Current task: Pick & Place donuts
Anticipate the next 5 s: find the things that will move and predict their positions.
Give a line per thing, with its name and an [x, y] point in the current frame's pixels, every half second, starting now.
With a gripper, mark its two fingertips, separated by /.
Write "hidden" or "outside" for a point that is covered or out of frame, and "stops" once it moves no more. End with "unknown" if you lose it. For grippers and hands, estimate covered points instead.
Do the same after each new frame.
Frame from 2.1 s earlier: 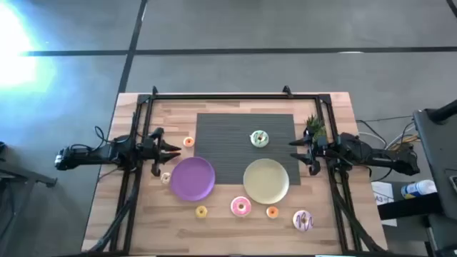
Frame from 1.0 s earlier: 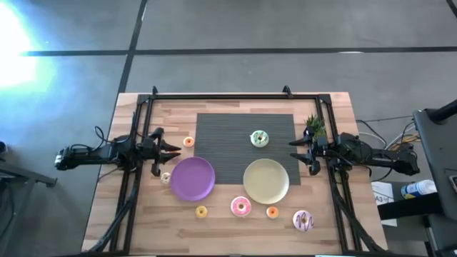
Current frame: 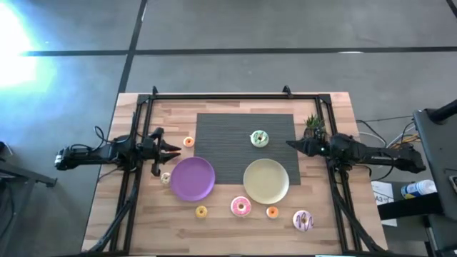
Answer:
green iced donut: [259, 138] [259, 138] [259, 139] [260, 139] [258, 142] [257, 143] [257, 142] [255, 138] [261, 162] [260, 173] [261, 174]
robot's right gripper: [285, 143]/[285, 143] [270, 141]/[275, 138] [261, 138]/[267, 134] [262, 137]/[267, 133] [259, 139]/[264, 135] [257, 140]/[261, 135] [259, 140]/[263, 135] [259, 137]/[259, 137] [264, 159]/[264, 159] [261, 171]/[262, 168] [275, 180]/[277, 170]

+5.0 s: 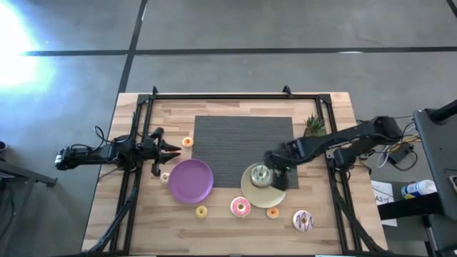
white donut with purple drizzle: [303, 221] [303, 221] [303, 221] [298, 214] [287, 197] [278, 184] [276, 187] stops
robot's left gripper: [181, 150]/[181, 153] [181, 150]/[181, 153] [181, 150]/[181, 153] [181, 150]/[181, 153] [181, 150]/[181, 153] [181, 150]/[181, 153] [181, 150]/[181, 153] [173, 134]/[172, 135] [180, 131]/[181, 131] [176, 139]/[182, 141] [179, 150]/[181, 156]
robot's right gripper: [275, 180]/[277, 170] [301, 211]/[300, 199] [304, 220]/[303, 209] [303, 221]/[303, 214] [297, 198]/[298, 197] [279, 186]/[284, 184] [273, 179]/[280, 173] [266, 165]/[274, 161] [263, 158]/[271, 156] [263, 157]/[271, 153] [268, 165]/[274, 159]

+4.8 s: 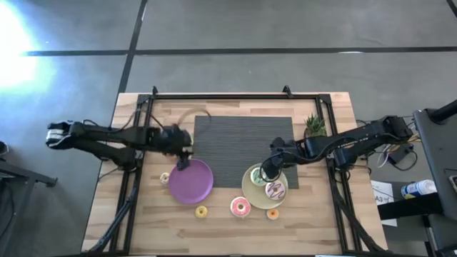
robot's left gripper: [191, 146]/[193, 152] [165, 150]/[170, 154] [159, 168]/[163, 173] [161, 173]/[164, 177] [160, 173]/[160, 173] [175, 176]/[175, 176] [174, 174]/[177, 180] [174, 176]/[178, 182] [186, 170]/[188, 178] [193, 171]/[195, 179] [192, 173]/[194, 181]
robot's right gripper: [266, 163]/[272, 158] [268, 164]/[274, 158] [268, 163]/[274, 156] [268, 163]/[274, 156] [268, 162]/[274, 156] [268, 164]/[274, 158] [267, 170]/[272, 161] [260, 176]/[262, 164] [239, 198]/[238, 186] [239, 211]/[237, 200] [237, 206]/[236, 203]

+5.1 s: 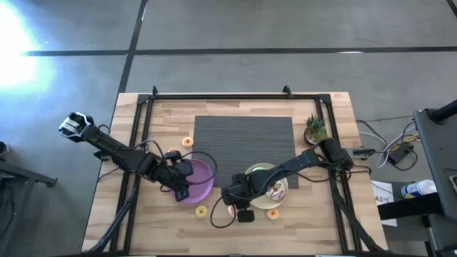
large pink donut: [239, 208] [252, 196] [253, 196] [254, 196] [254, 196] [253, 195] [248, 188] stops
small blue donut with orange underside: [273, 213] [273, 213] hidden hidden hidden hidden [233, 176] [222, 144] [216, 132] [215, 131] [204, 132]
robot's left gripper: [191, 174]/[193, 182] [191, 172]/[193, 180] [191, 172]/[194, 180] [191, 173]/[194, 180] [191, 172]/[194, 180] [191, 173]/[193, 181] [198, 163]/[200, 172] [204, 138]/[210, 147] [212, 126]/[217, 134] [214, 128]/[215, 130] [204, 124]/[204, 125]
robot's right gripper: [237, 204]/[237, 203] [253, 191]/[253, 191] [263, 190]/[264, 182] [270, 223]/[271, 212] [270, 225]/[272, 214] [270, 219]/[271, 216] [236, 193]/[236, 193] [224, 136]/[224, 136] [217, 129]/[217, 130] [216, 130]/[215, 132] [226, 161]/[226, 162]

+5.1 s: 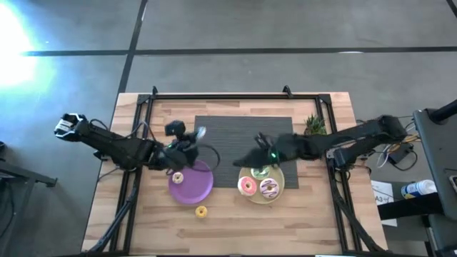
small blue donut with orange underside: [201, 133] [191, 164] [191, 169] [191, 174] [191, 175] [191, 175] [187, 168] hidden hidden hidden hidden
small yellow donut: [201, 211] [201, 211] [201, 211] [201, 211] [201, 211] [202, 211] [204, 196] hidden hidden hidden hidden
robot's left gripper: [198, 132]/[198, 132] [189, 164]/[189, 165] [187, 172]/[187, 178] [193, 188]/[190, 196] [202, 214]/[196, 218] [204, 211]/[199, 215] [204, 197]/[204, 197] [203, 170]/[203, 170] [197, 163]/[197, 170] [180, 140]/[183, 147] [180, 139]/[185, 143]
robot's right gripper: [234, 167]/[236, 167] [246, 170]/[250, 169] [246, 174]/[250, 172] [246, 181]/[250, 179] [246, 187]/[250, 184] [246, 187]/[250, 184] [246, 187]/[250, 184] [246, 186]/[251, 183] [246, 186]/[251, 183] [245, 182]/[250, 179] [245, 180]/[249, 178]

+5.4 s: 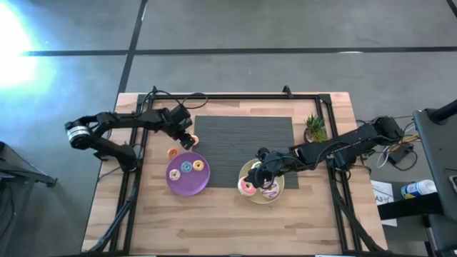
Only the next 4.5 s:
small pink donut with orange underside: [193, 140] [194, 140] [198, 142] [202, 143] [202, 151] [199, 157] [198, 158] [197, 155] [194, 167] [197, 178]
robot's left gripper: [187, 137]/[190, 141] [189, 137]/[192, 141] [192, 134]/[192, 134] [202, 142]/[202, 142] [200, 151]/[200, 151] [198, 155]/[198, 155] [200, 154]/[200, 154] [195, 143]/[197, 146] [168, 121]/[173, 127] [160, 122]/[165, 128]
robot's right gripper: [245, 180]/[249, 178] [245, 179]/[250, 177] [239, 176]/[243, 171] [224, 156]/[224, 146] [207, 157]/[204, 149] [203, 160]/[200, 152] [202, 160]/[201, 158] [202, 159]/[202, 159] [196, 162]/[196, 162] [199, 178]/[200, 177]

